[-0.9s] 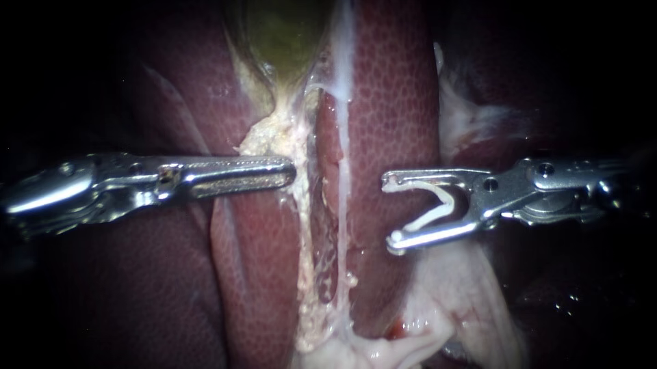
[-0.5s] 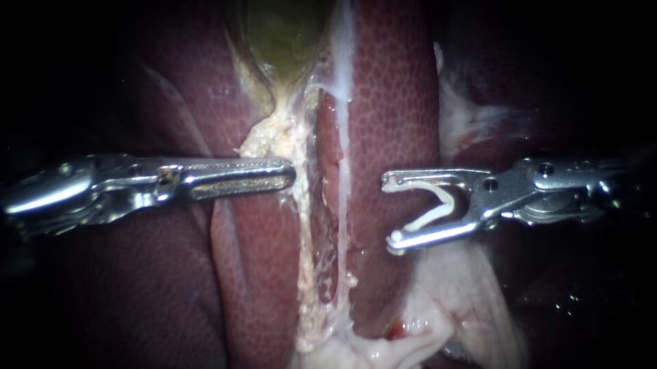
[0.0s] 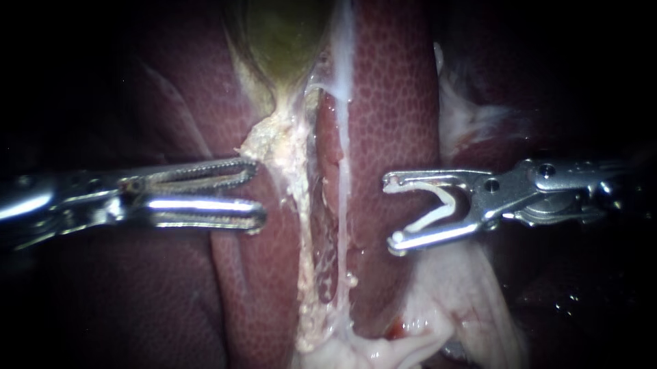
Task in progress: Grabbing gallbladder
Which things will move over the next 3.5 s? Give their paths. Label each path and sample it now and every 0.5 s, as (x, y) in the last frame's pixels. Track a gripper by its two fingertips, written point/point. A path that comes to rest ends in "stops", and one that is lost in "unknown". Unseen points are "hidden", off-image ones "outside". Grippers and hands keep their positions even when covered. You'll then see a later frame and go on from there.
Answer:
green gallbladder: (284, 59) (284, 59) (284, 59) (284, 59) (284, 59) (278, 54) (272, 49) (267, 45)
left gripper: (255, 167)/(265, 217) (230, 131)/(243, 183) (246, 134)/(255, 172) (261, 136)/(267, 160) (277, 138)/(279, 148) (253, 121)/(255, 130) (228, 103)/(230, 113) (208, 89)/(210, 99)

